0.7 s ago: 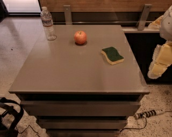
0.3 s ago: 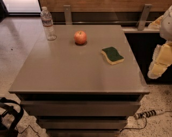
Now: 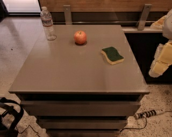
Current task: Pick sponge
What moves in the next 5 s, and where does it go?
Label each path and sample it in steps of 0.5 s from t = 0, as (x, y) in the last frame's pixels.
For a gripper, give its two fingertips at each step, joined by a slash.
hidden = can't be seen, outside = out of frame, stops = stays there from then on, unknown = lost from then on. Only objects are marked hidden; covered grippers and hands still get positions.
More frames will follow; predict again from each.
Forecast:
robot gripper: (152, 75)/(151, 26) (159, 73)/(163, 27) (157, 70)/(166, 30) (151, 68)/(162, 35) (141, 70)/(153, 42) (136, 69)/(148, 42) (131, 68)/(142, 42) (126, 67)/(137, 42) (121, 66)/(131, 43) (117, 68)/(128, 45) (114, 70)/(125, 47)

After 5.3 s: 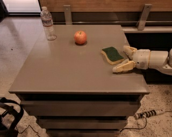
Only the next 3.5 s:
green and yellow sponge: (112, 56) (112, 56) (111, 55) (110, 55) (109, 54) (110, 50) (111, 46) (112, 43)
robot gripper: (113, 70)/(124, 48) (111, 66)/(118, 51) (110, 63)/(116, 52) (109, 63)/(115, 52) (108, 62)/(114, 51) (110, 58)/(116, 47) (111, 54)/(117, 42) (112, 51)/(118, 39)

